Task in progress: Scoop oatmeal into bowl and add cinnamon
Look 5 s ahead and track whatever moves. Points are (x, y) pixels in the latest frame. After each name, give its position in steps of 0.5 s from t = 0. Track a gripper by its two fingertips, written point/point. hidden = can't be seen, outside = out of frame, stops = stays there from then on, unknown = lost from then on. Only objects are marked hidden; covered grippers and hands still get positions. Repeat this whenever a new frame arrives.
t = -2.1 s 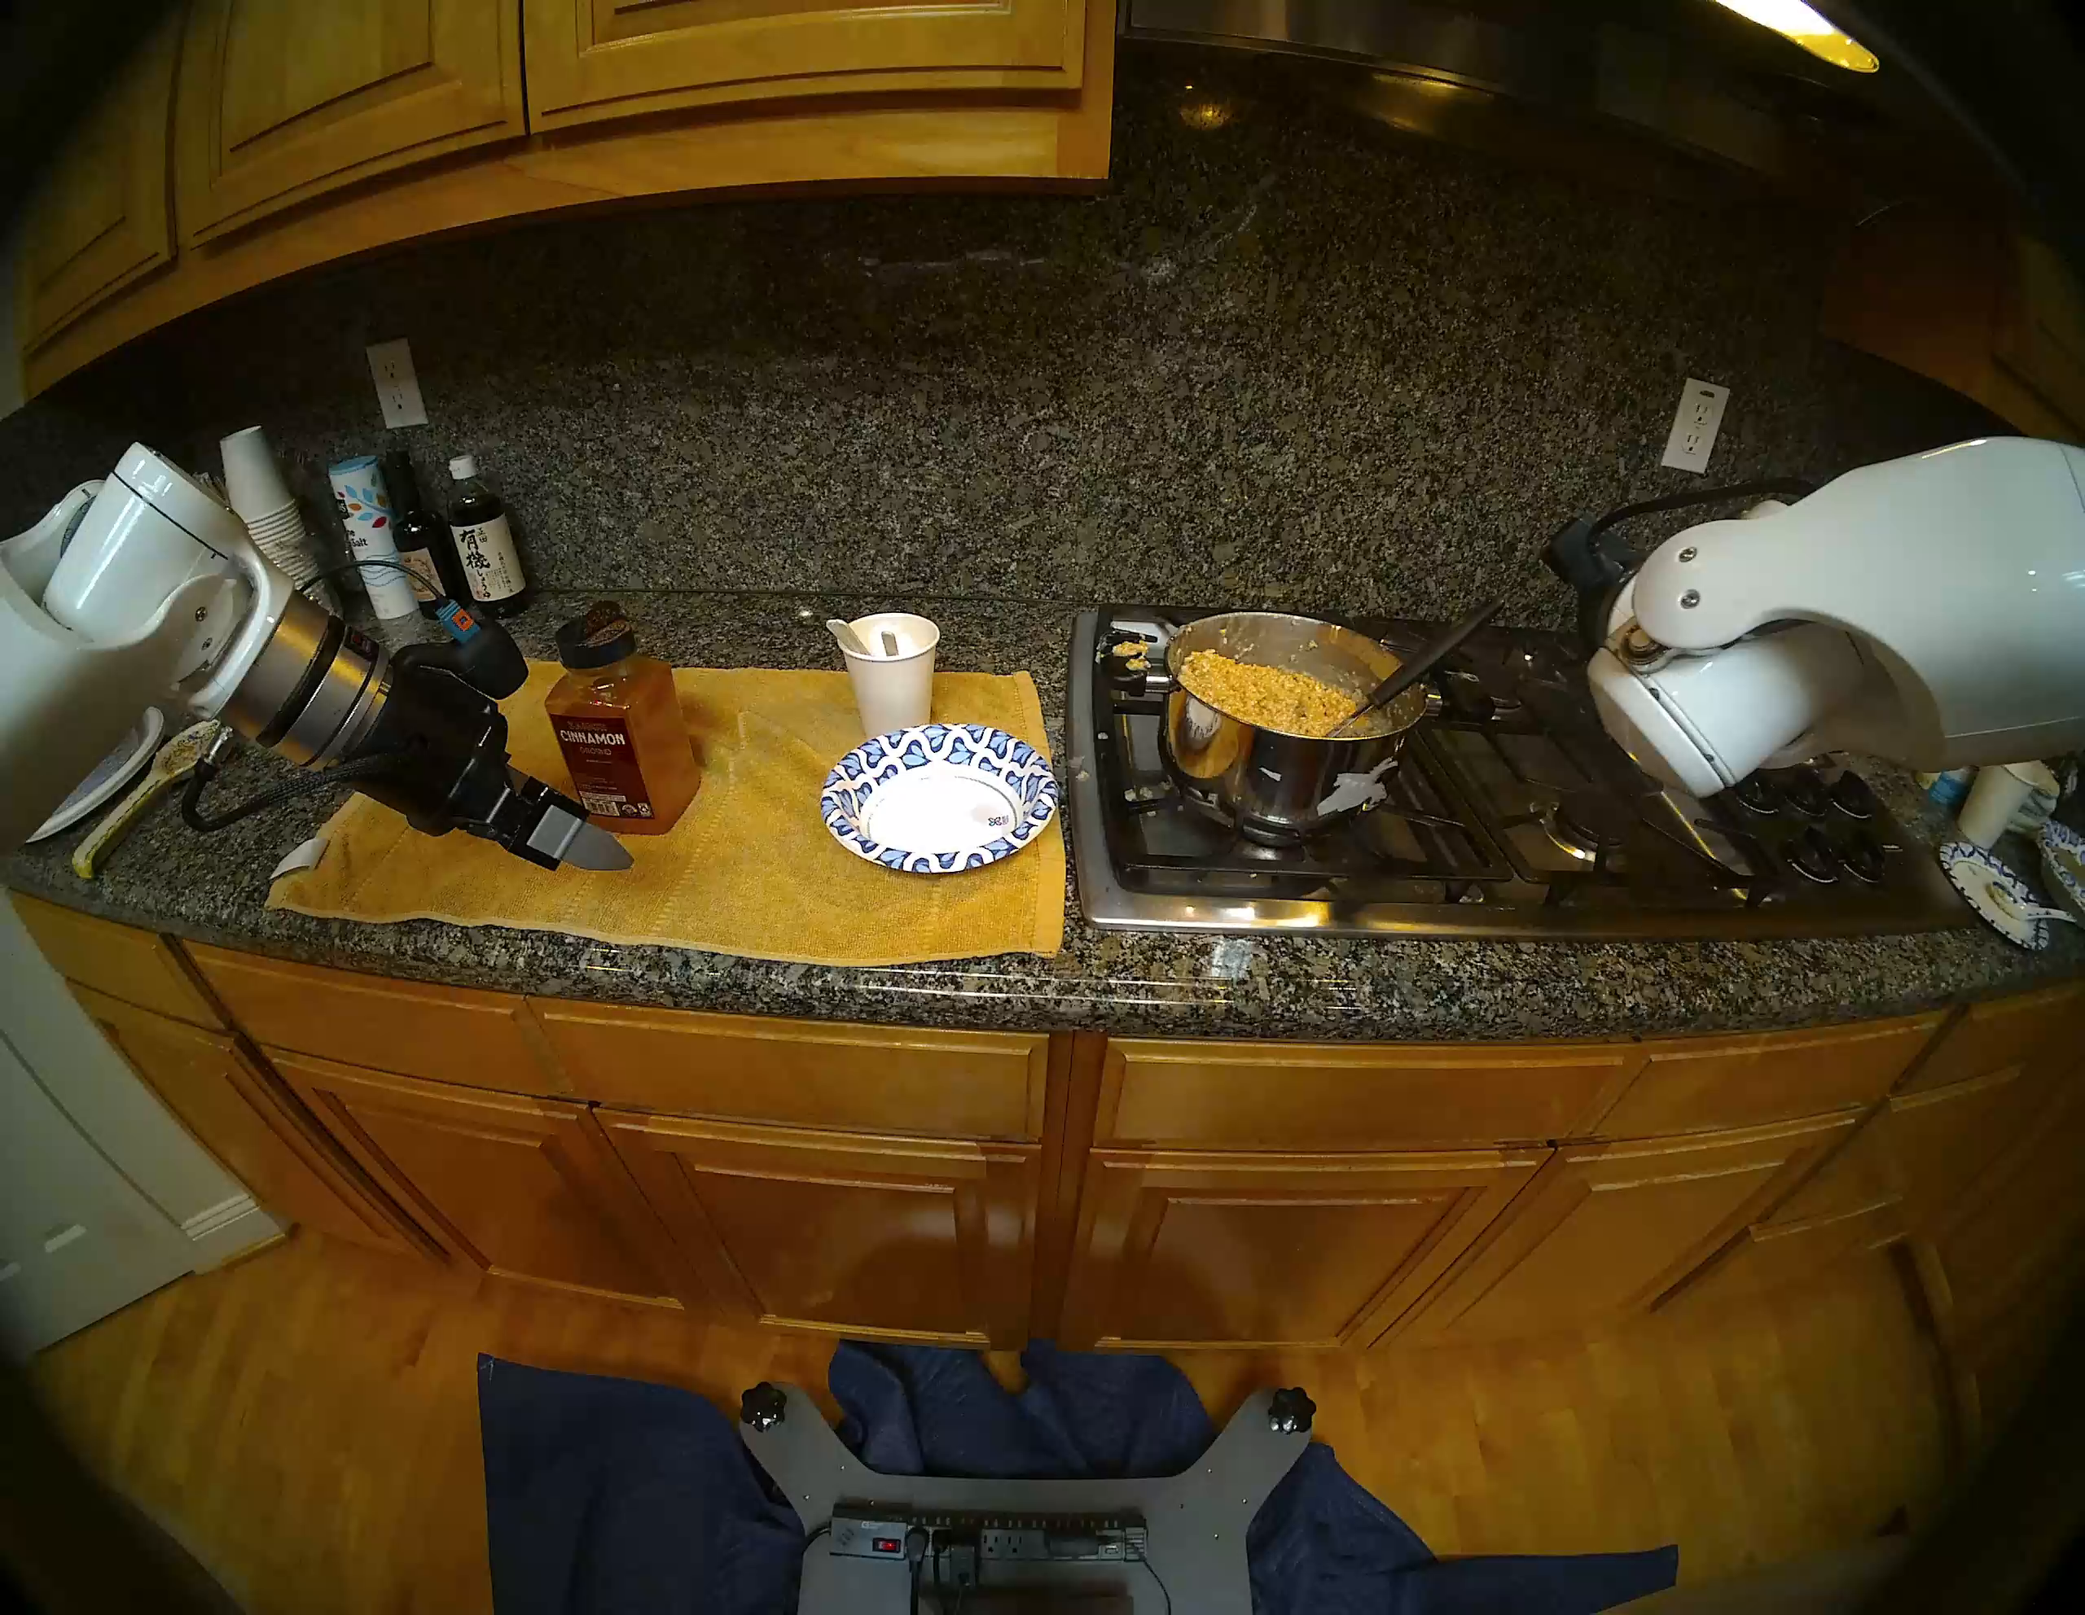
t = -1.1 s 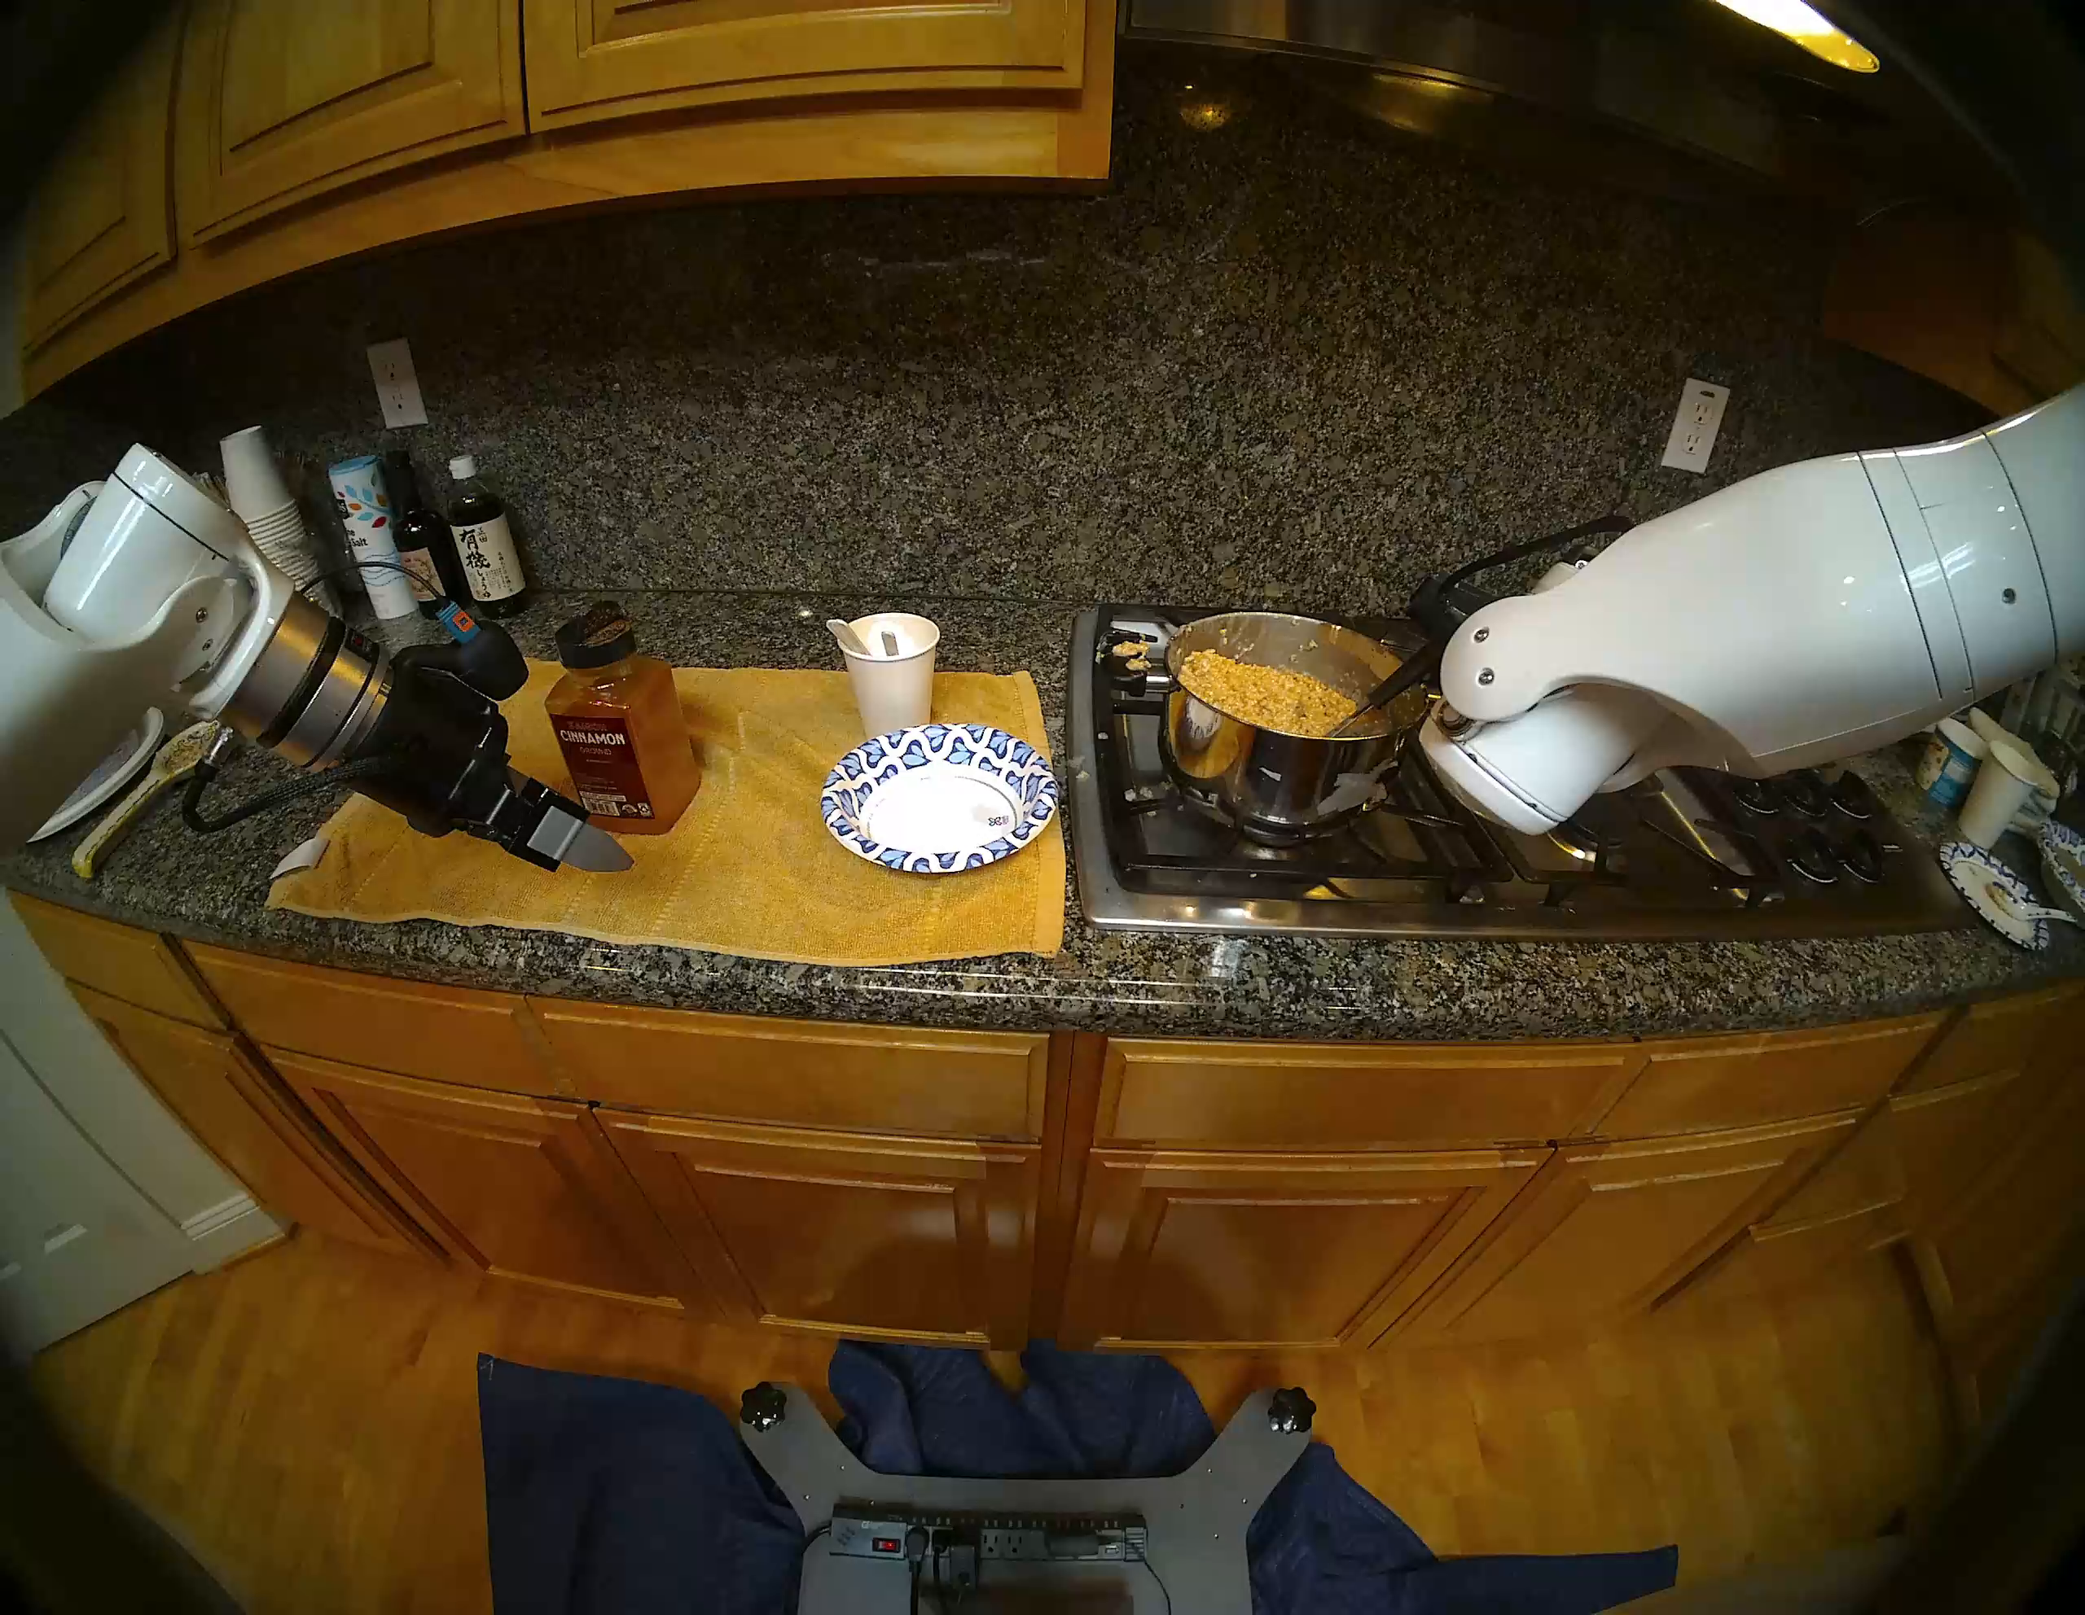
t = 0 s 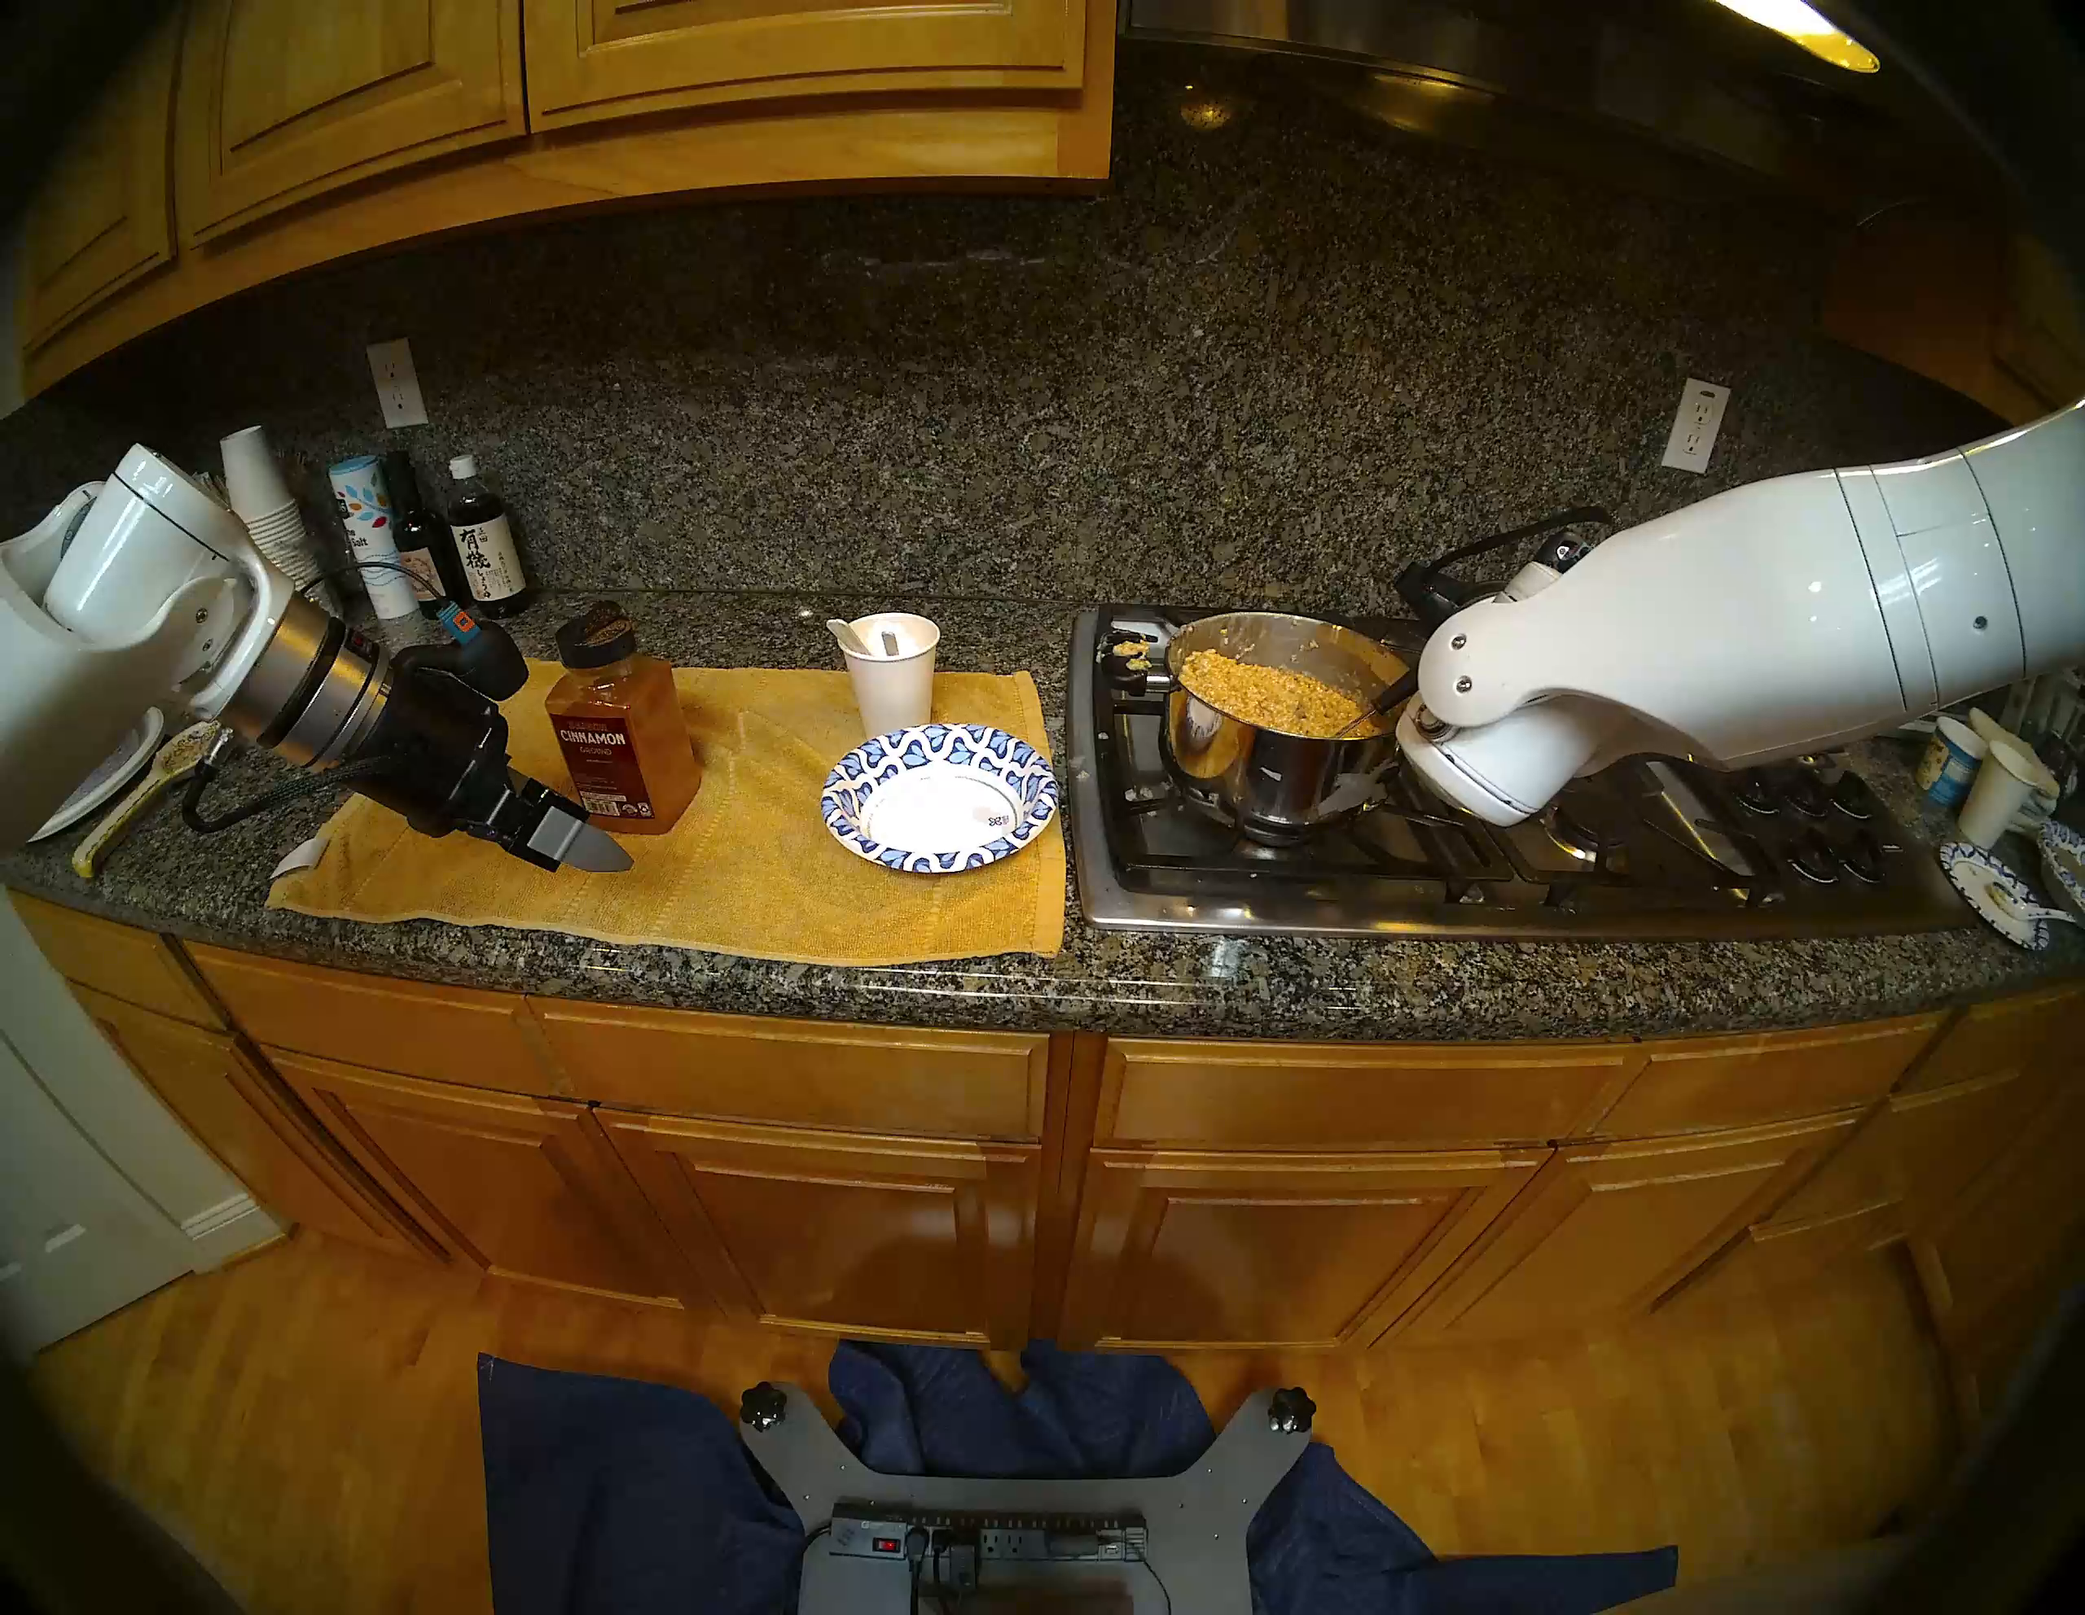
metal serving spoon with black handle: (1394, 687) (1397, 690) (1400, 693) (1401, 692) (1401, 691) (1399, 685) (1395, 676) (1391, 658) (1385, 645) (1388, 648) (1401, 664)
right gripper: (1463, 599)/(1469, 674) (1469, 614)/(1475, 665) (1475, 629)/(1481, 656) (1476, 629)/(1482, 651) (1476, 626)/(1482, 646) (1474, 614)/(1480, 634) (1470, 596)/(1476, 616) (1463, 563)/(1473, 583) (1459, 550)/(1469, 570) (1476, 557)/(1486, 576) (1512, 570)/(1521, 589)

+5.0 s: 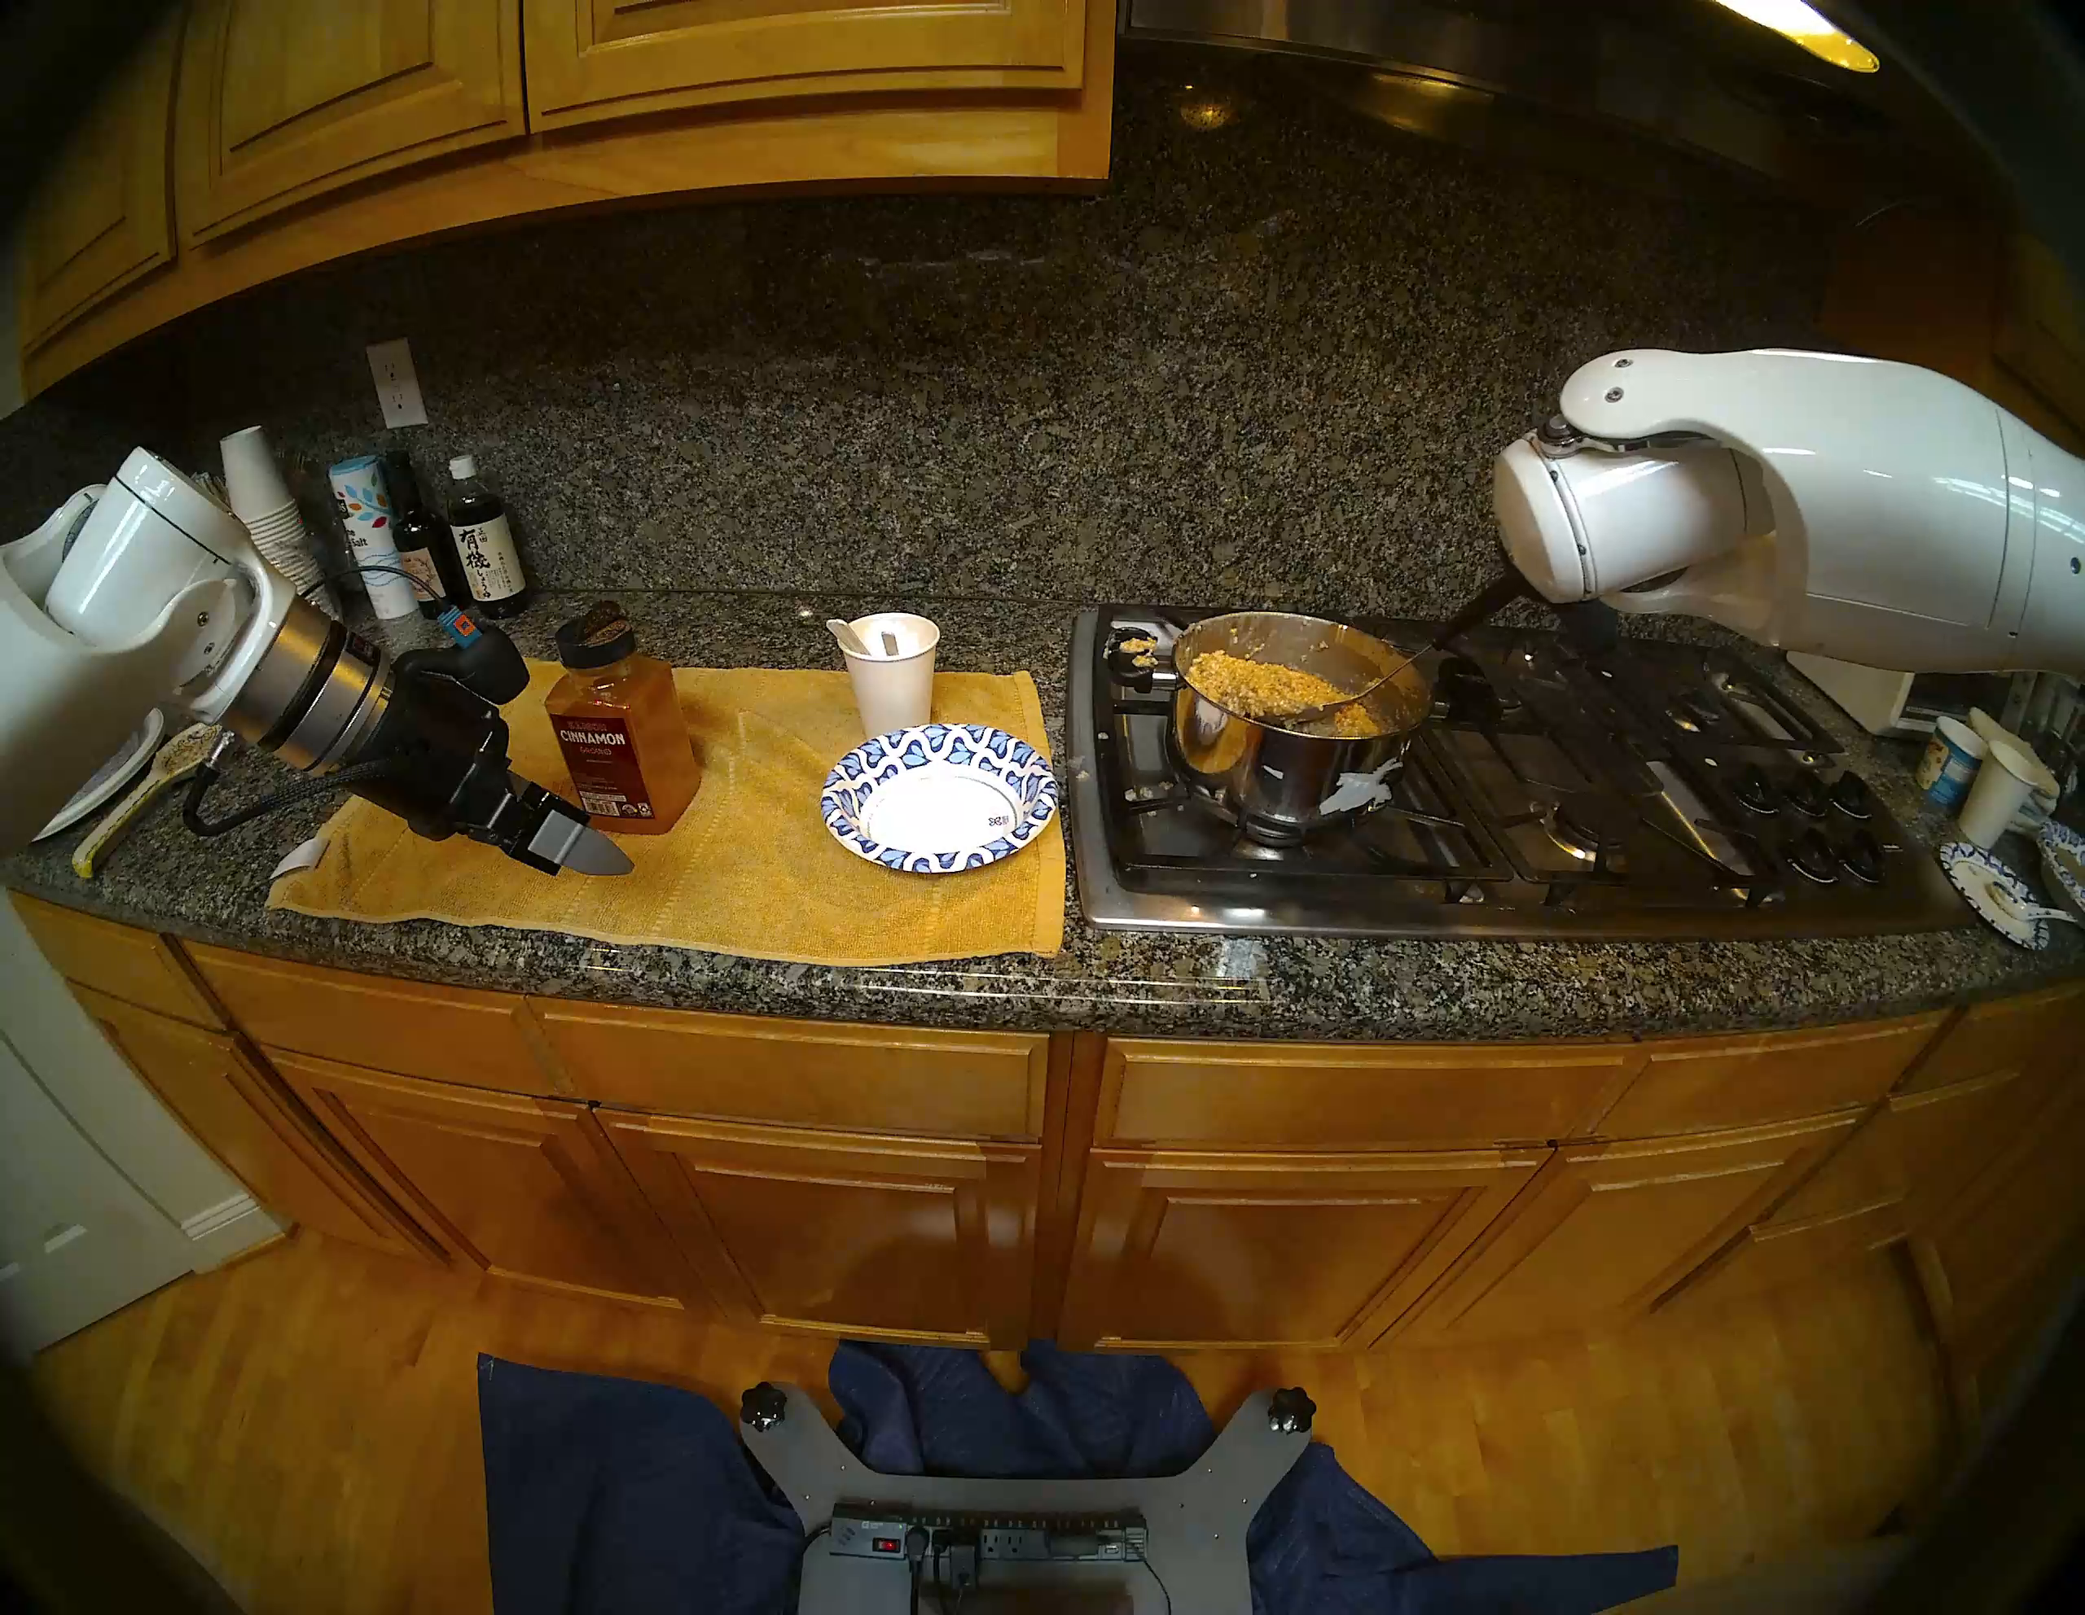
metal serving spoon with black handle: (1401, 664) (1420, 643) (1424, 625) (1425, 627) (1429, 625) (1409, 606) (1342, 592) (1255, 586) (1168, 579) (1117, 593) (1090, 620)
right gripper: (1512, 570)/(1521, 589) (1544, 552)/(1554, 571) (1557, 534)/(1566, 553) (1565, 536)/(1575, 555) (1572, 533)/(1582, 553) (1556, 511)/(1566, 531) (1489, 484)/(1499, 503) (1396, 460)/(1408, 480) (1304, 436)/(1317, 456) (1239, 442)/(1254, 460) (1193, 468)/(1209, 484)

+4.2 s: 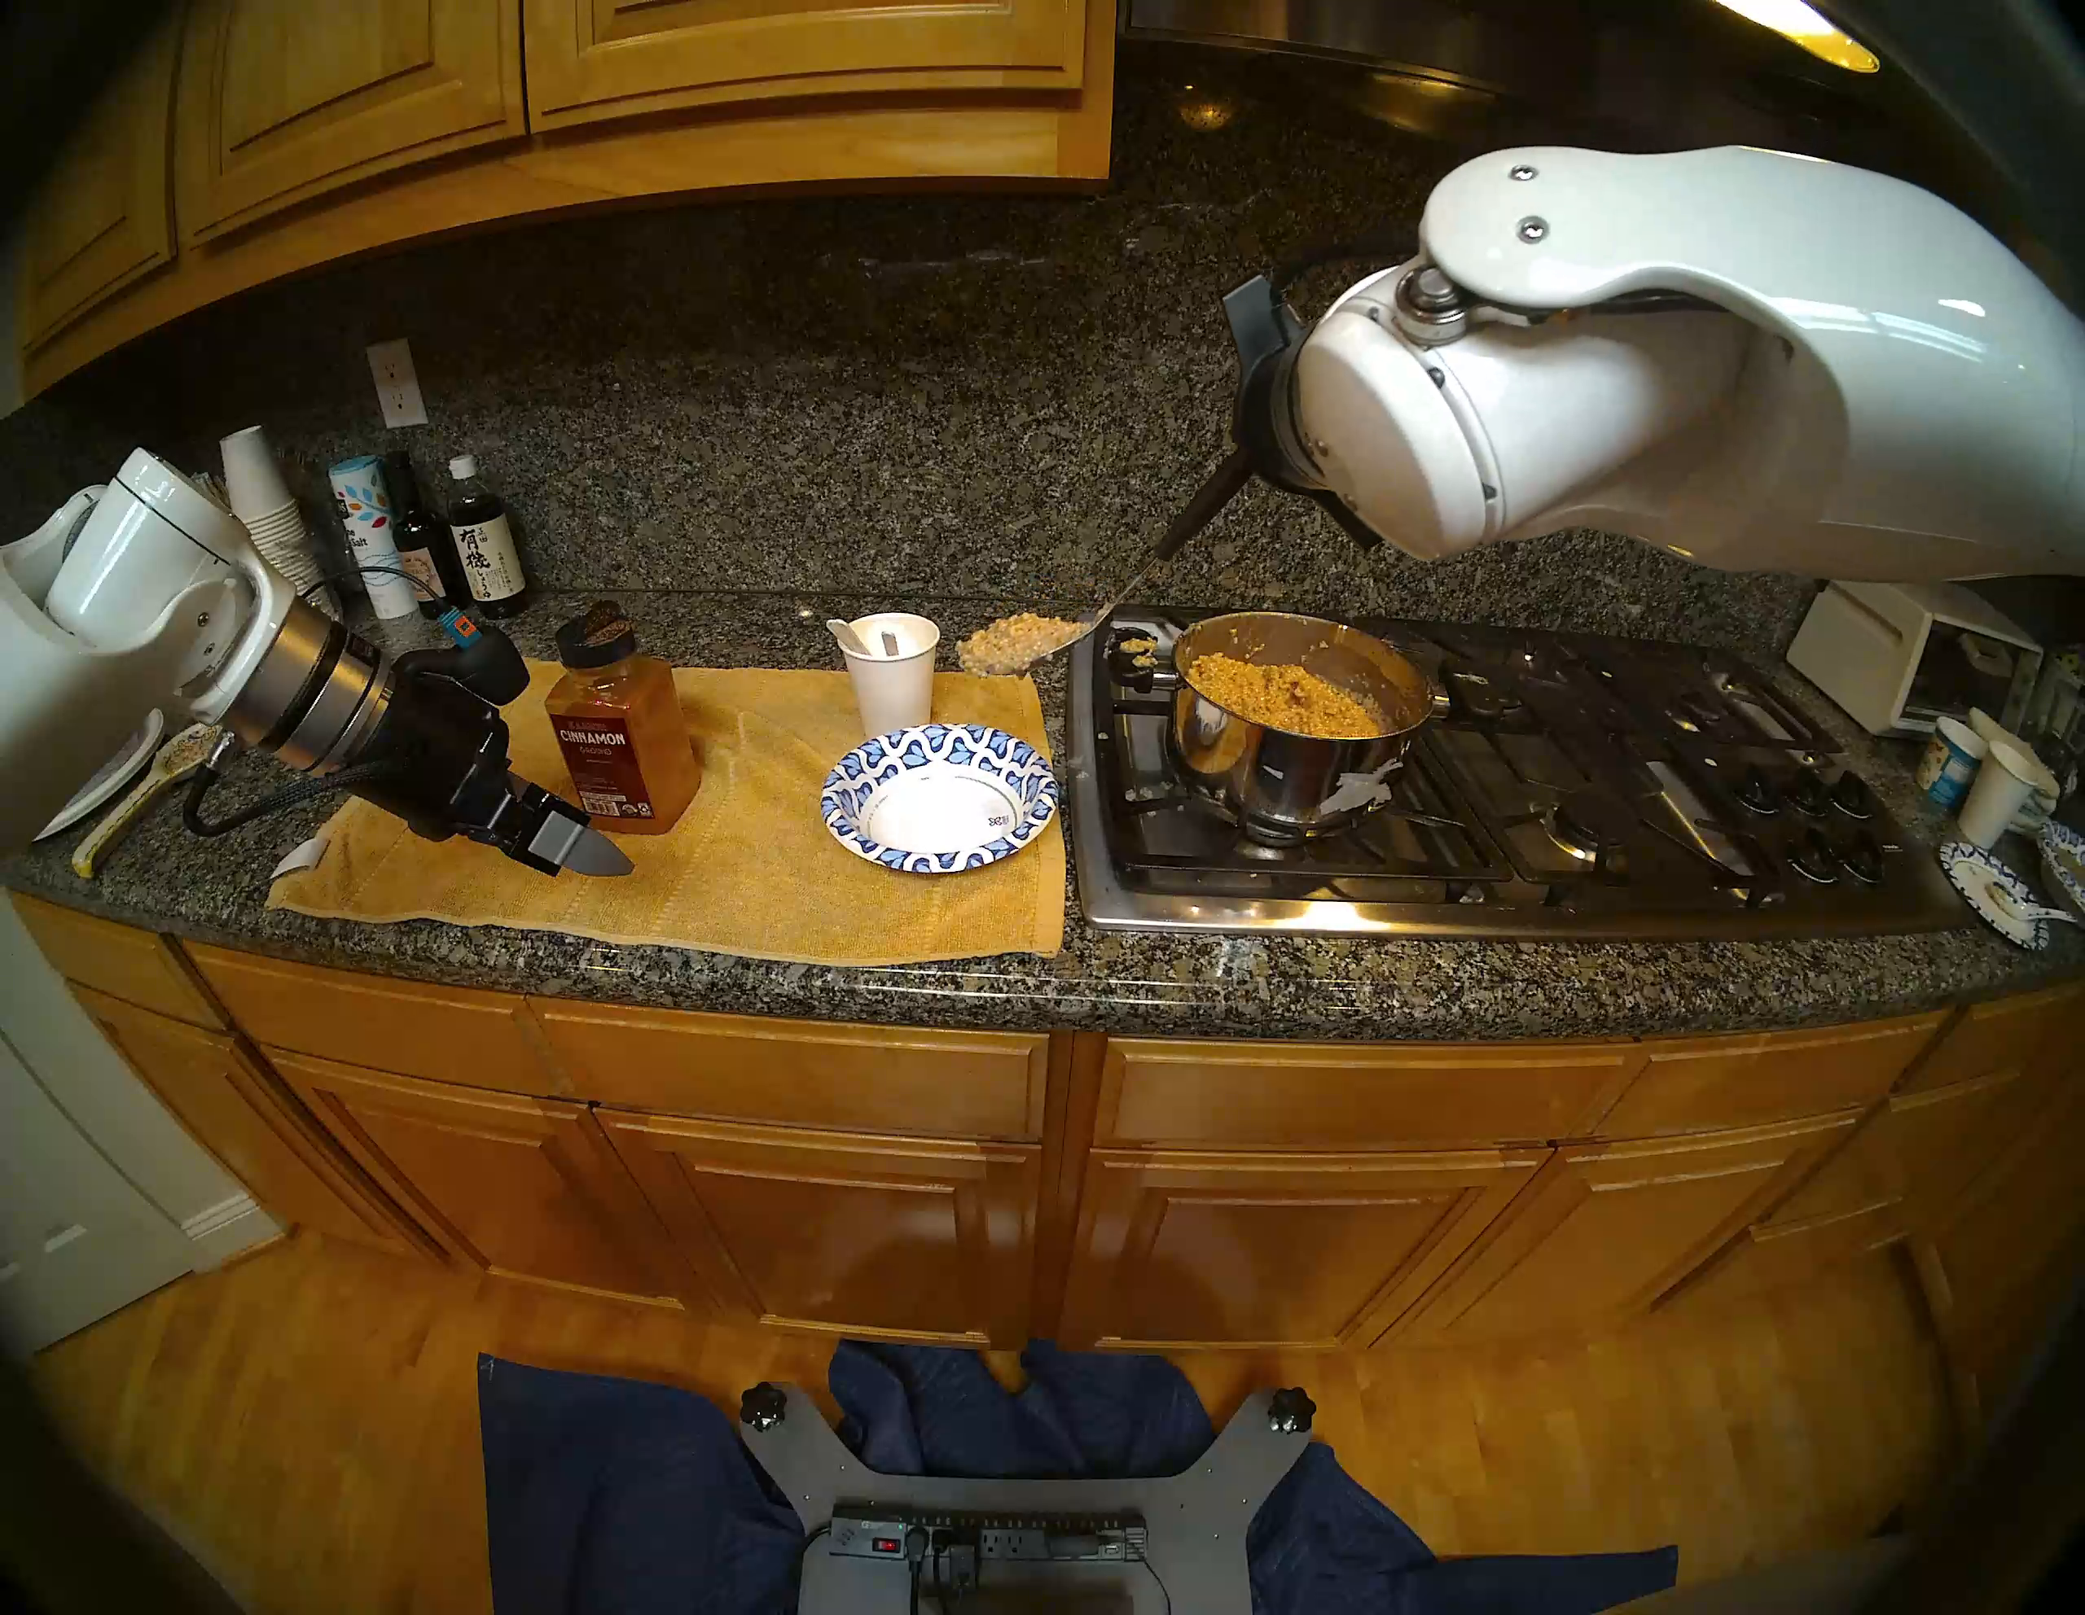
metal serving spoon with black handle: (1134, 576) (1107, 604) (1079, 631) (1052, 658) (1031, 647) (1024, 650) (1018, 649) (1011, 645) (1007, 641) (1001, 635) (985, 617)
right gripper: (1267, 427)/(1280, 446) (1221, 453)/(1236, 470) (1174, 479)/(1191, 494) (1127, 505)/(1147, 518) (1076, 502)/(1095, 512) (1042, 496)/(1061, 503) (1023, 482)/(1042, 488) (1009, 466)/(1029, 472) (992, 446)/(1012, 448) (973, 427)/(993, 423) (945, 406)/(964, 401)

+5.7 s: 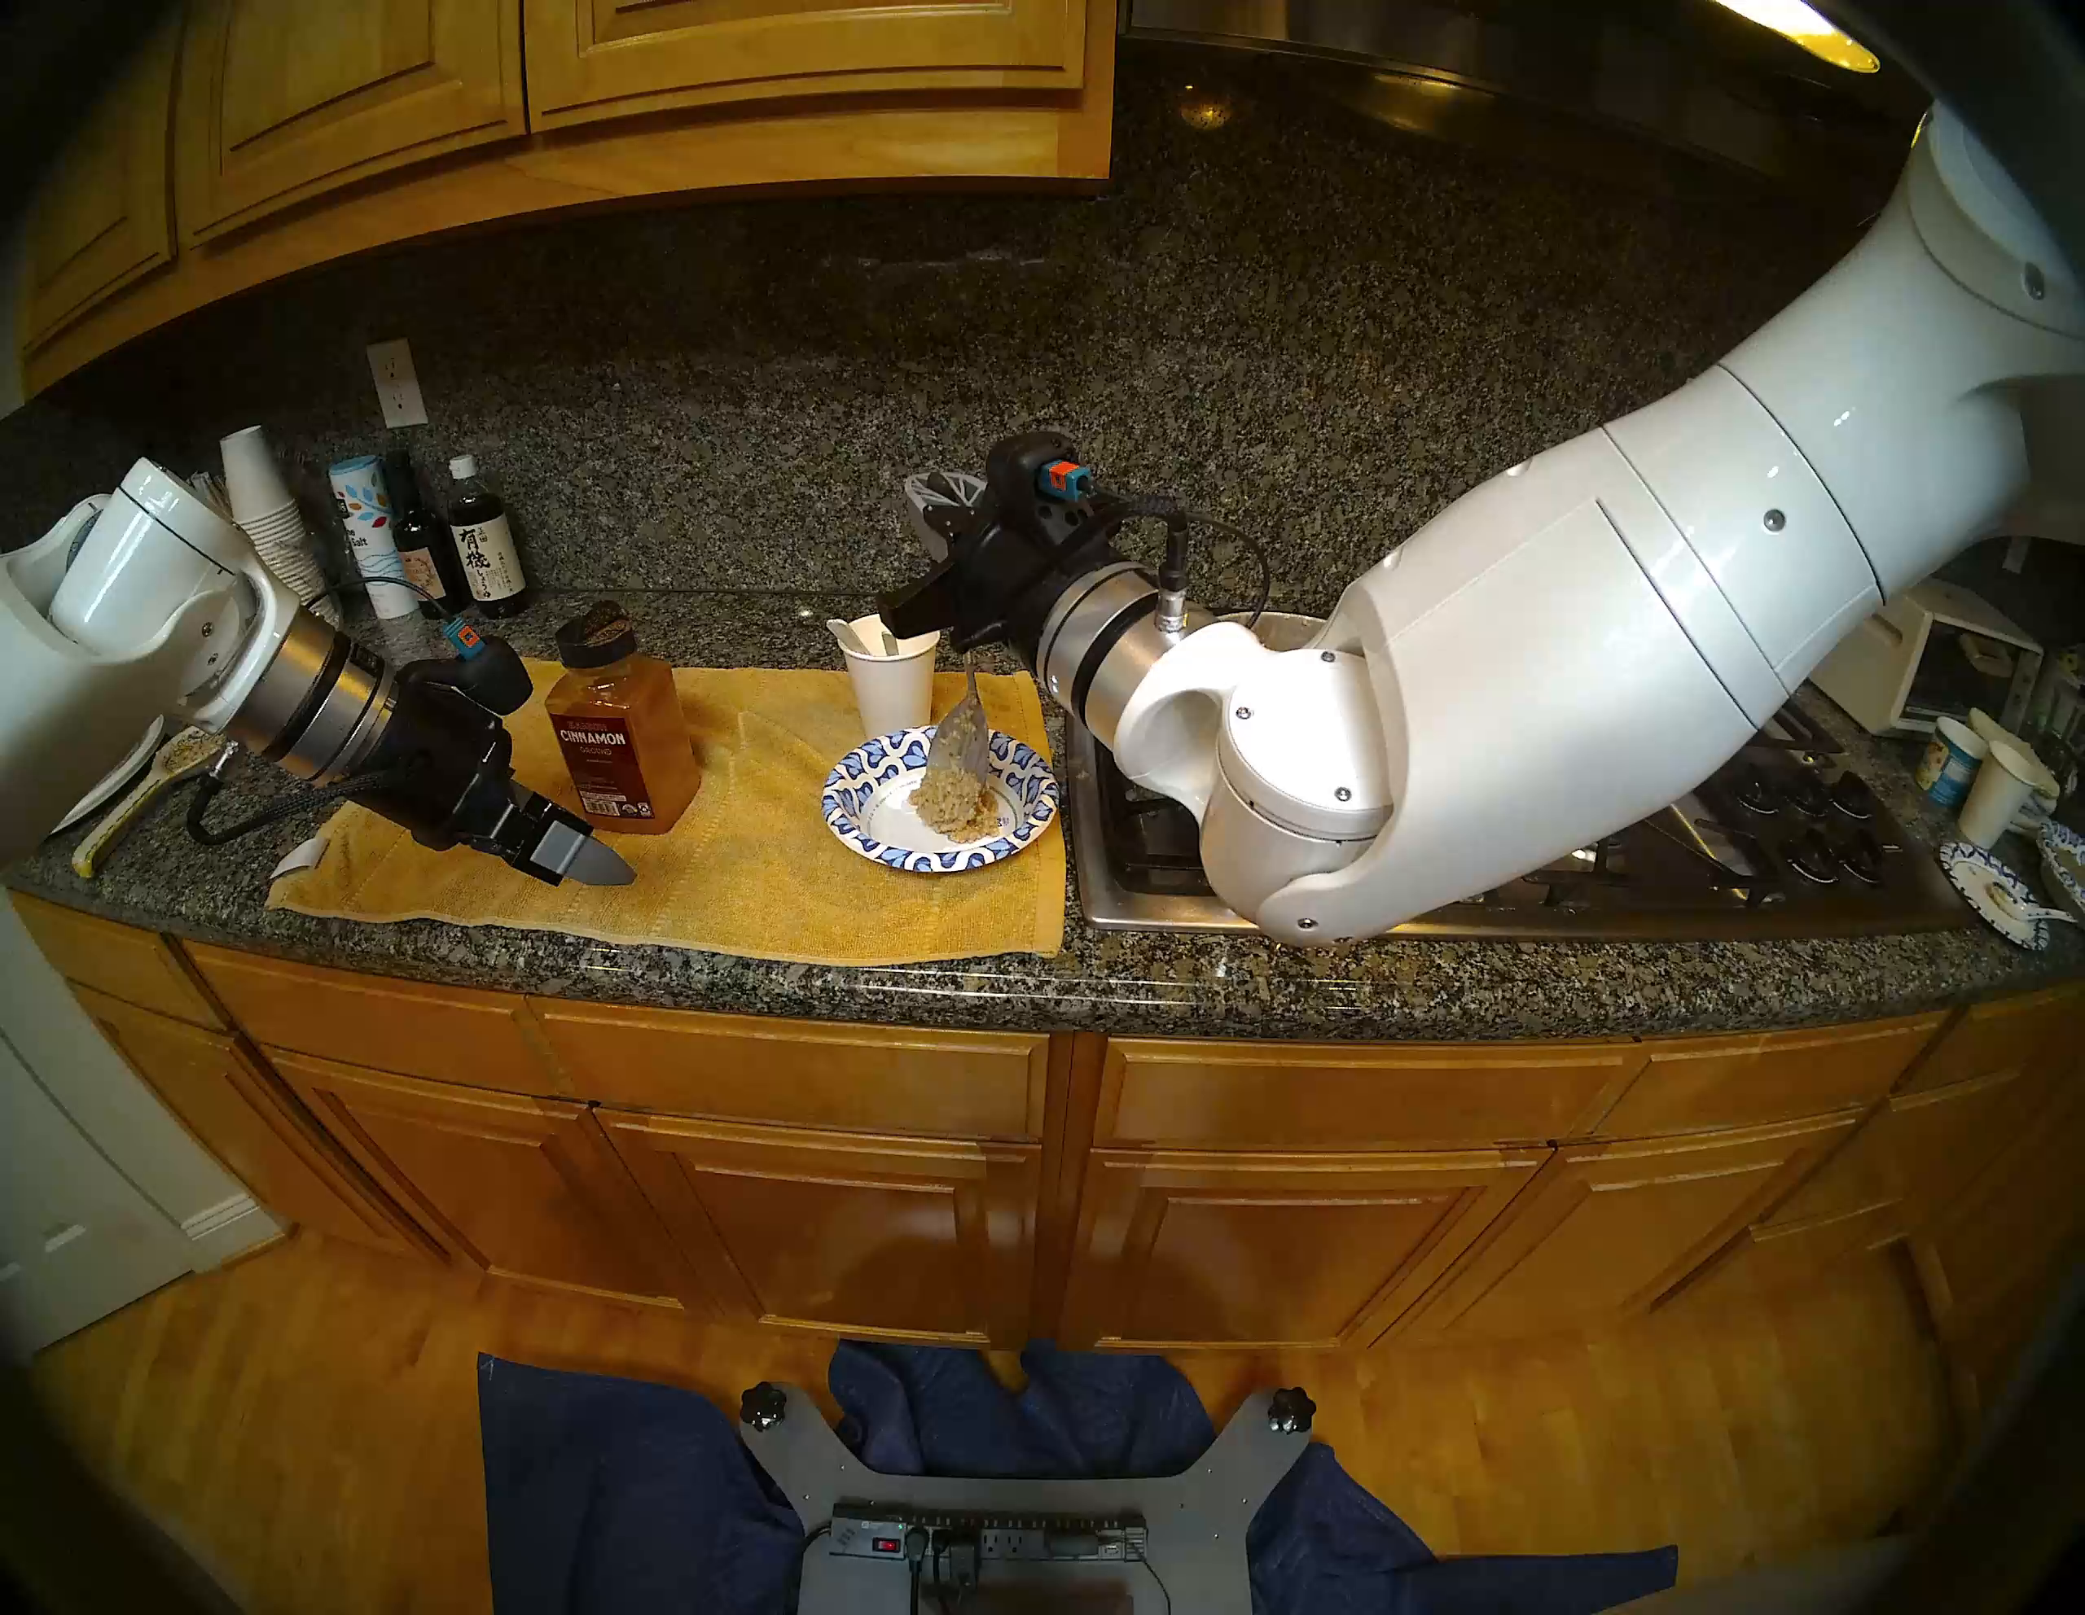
metal serving spoon with black handle: (964, 677) (961, 648) (948, 641) (955, 628) (961, 615) (975, 607) (989, 598) (1031, 560) (1116, 479) (1265, 442) (1408, 488)
right gripper: (906, 482)/(925, 475) (906, 443)/(922, 436) (893, 440)/(909, 430) (902, 431)/(917, 422) (912, 423)/(925, 413) (934, 411)/(946, 400) (955, 398)/(968, 386) (1013, 354)/(1026, 340) (1127, 262)/(1140, 246) (1296, 223)/(1309, 207) (1442, 266)/(1455, 250)

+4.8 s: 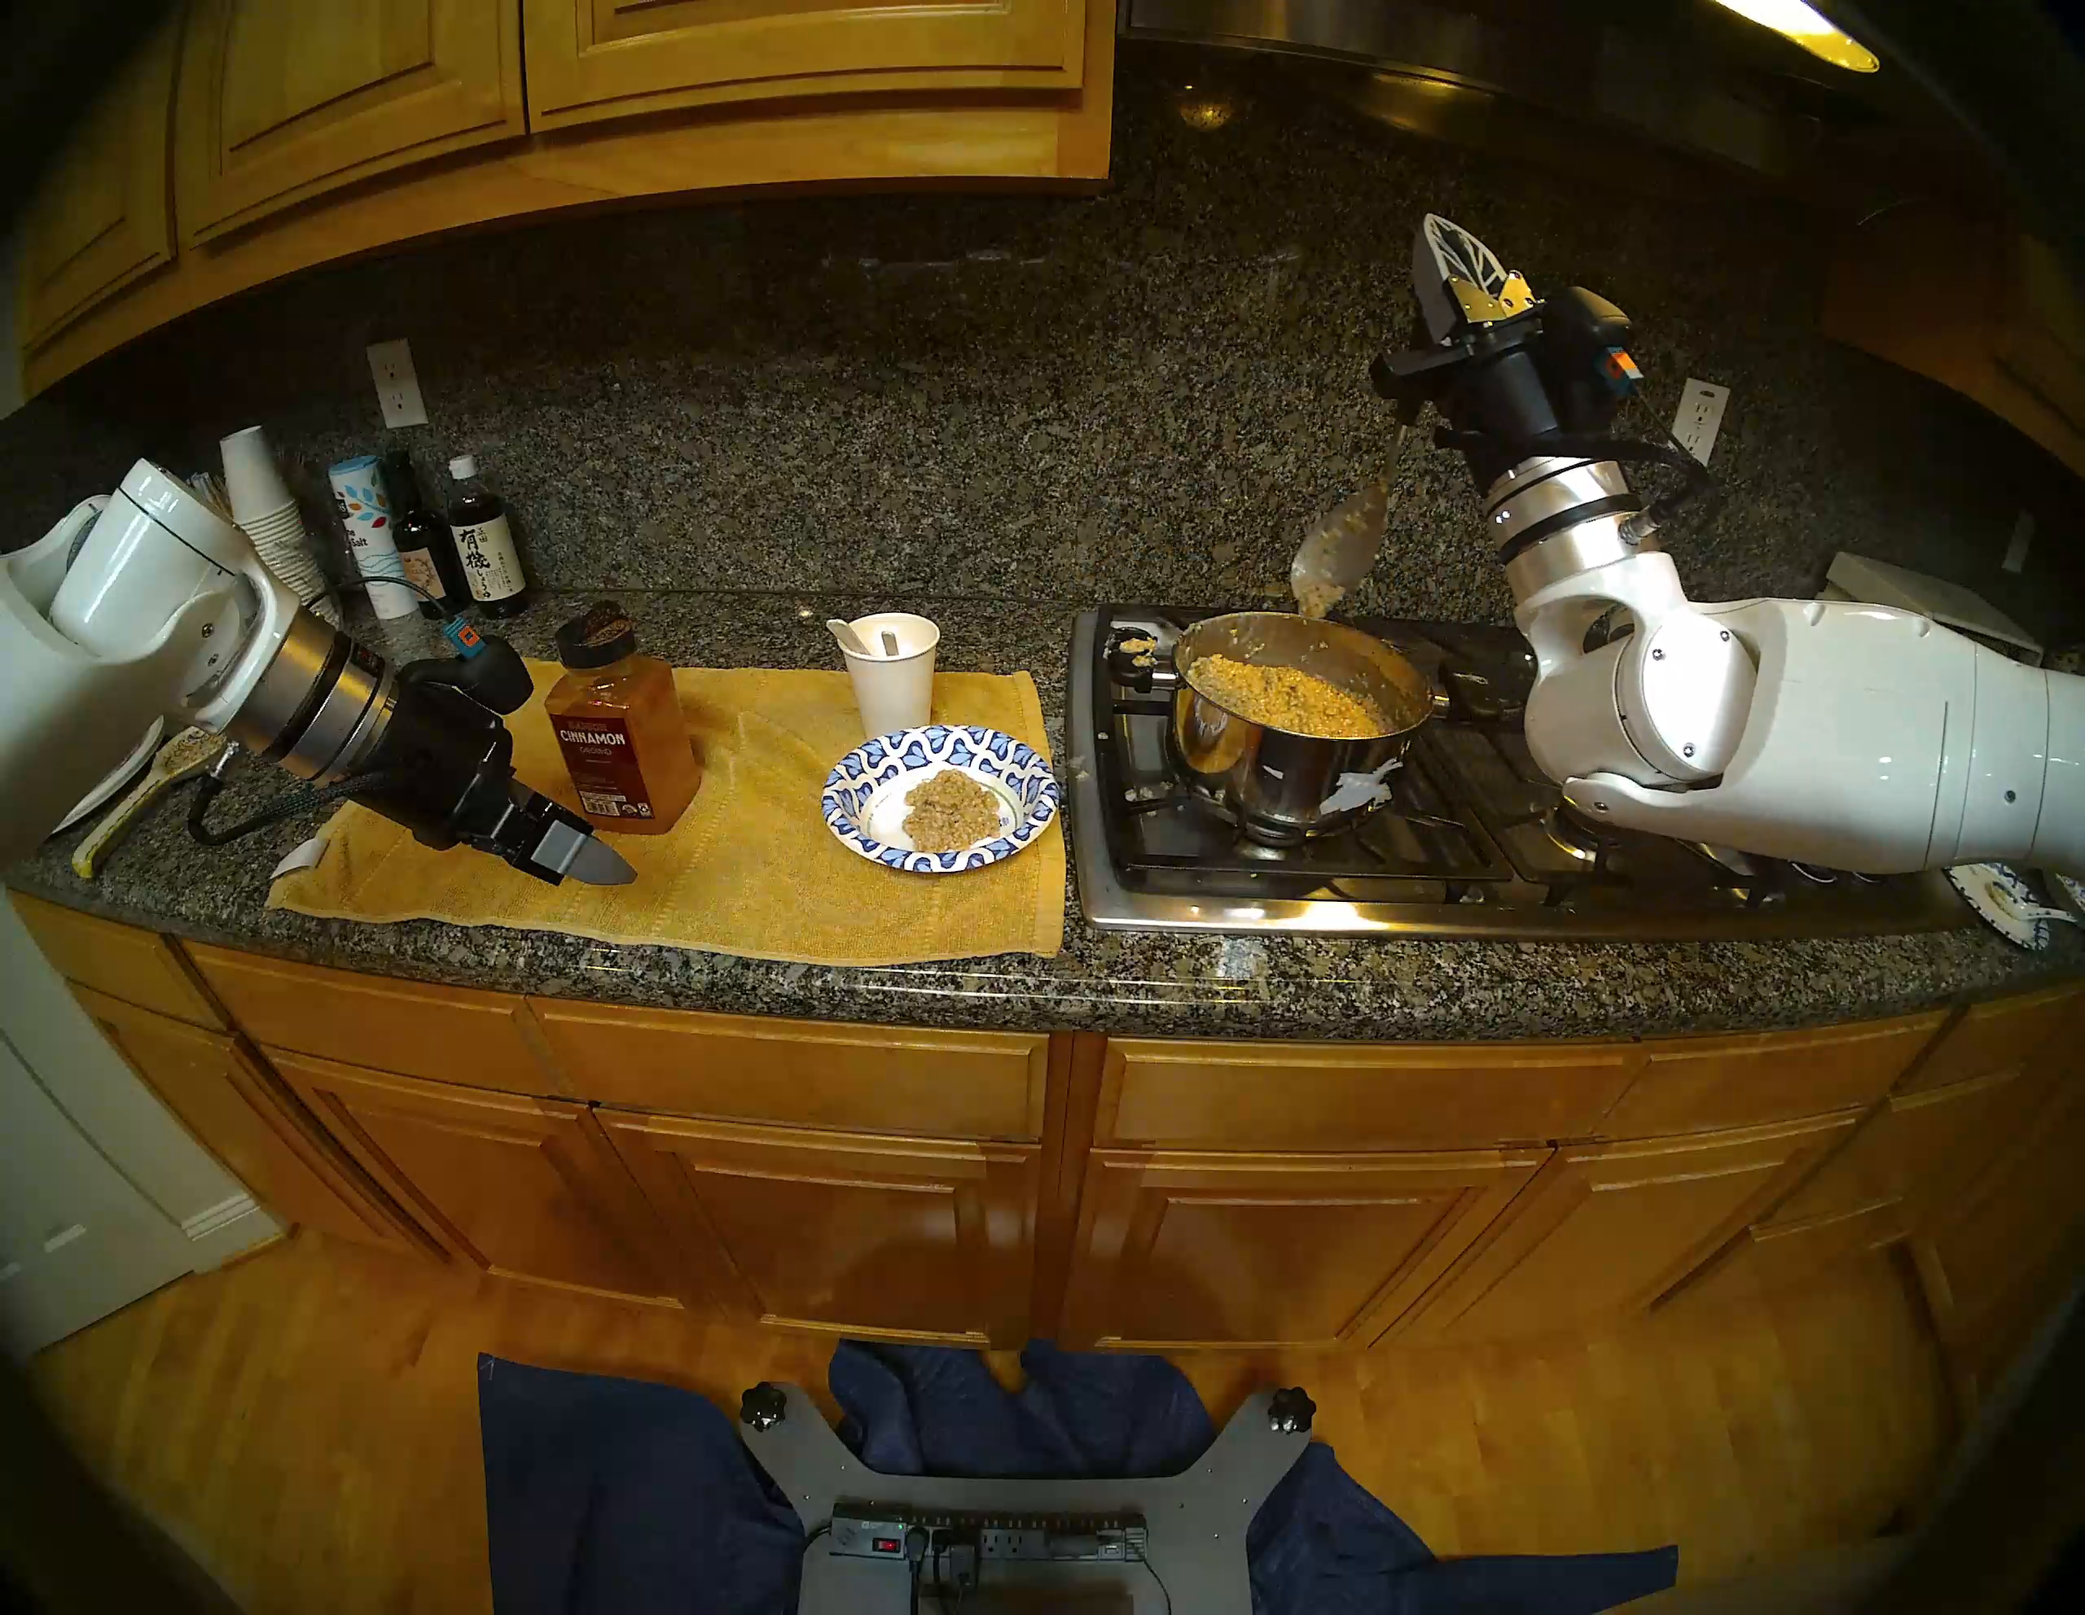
metal serving spoon with black handle: (1385, 456) (1443, 537) (1401, 556) (1375, 568) (1392, 580) (1377, 612) (1401, 628) (1413, 640) (1388, 651) (1378, 664) (1368, 667)
right gripper: (1417, 231)/(1430, 215) (1479, 319)/(1492, 303) (1423, 342)/(1439, 326) (1384, 361)/(1398, 348) (1388, 383)/(1399, 370) (1357, 424)/(1367, 411) (1429, 442)/(1440, 427) (1477, 460)/(1490, 444) (1446, 485)/(1459, 472) (1446, 521)/(1463, 511) (1437, 557)/(1453, 557)

